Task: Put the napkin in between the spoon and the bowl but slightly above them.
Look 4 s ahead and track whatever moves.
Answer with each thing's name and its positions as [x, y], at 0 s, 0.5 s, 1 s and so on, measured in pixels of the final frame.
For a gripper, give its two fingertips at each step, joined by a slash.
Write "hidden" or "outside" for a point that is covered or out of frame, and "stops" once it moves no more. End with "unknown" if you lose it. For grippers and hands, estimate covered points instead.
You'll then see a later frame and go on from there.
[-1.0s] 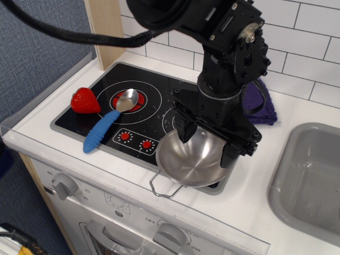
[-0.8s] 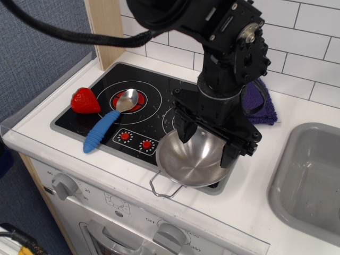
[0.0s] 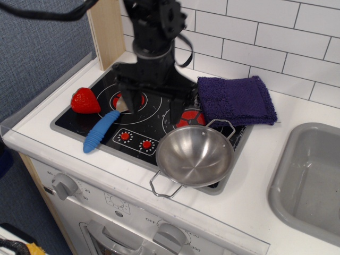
purple napkin: [237, 101] [237, 101] [237, 101] [237, 102] [234, 106] [221, 101] [191, 98] [181, 98] [180, 98]
black robot gripper: [132, 113]/[175, 124] [194, 91]/[234, 97] [221, 92]/[259, 97] [219, 102]/[255, 103] [213, 105]/[249, 112] [202, 97]/[232, 106] [173, 94]/[200, 104] [160, 87]/[188, 100] [153, 76]/[185, 91]

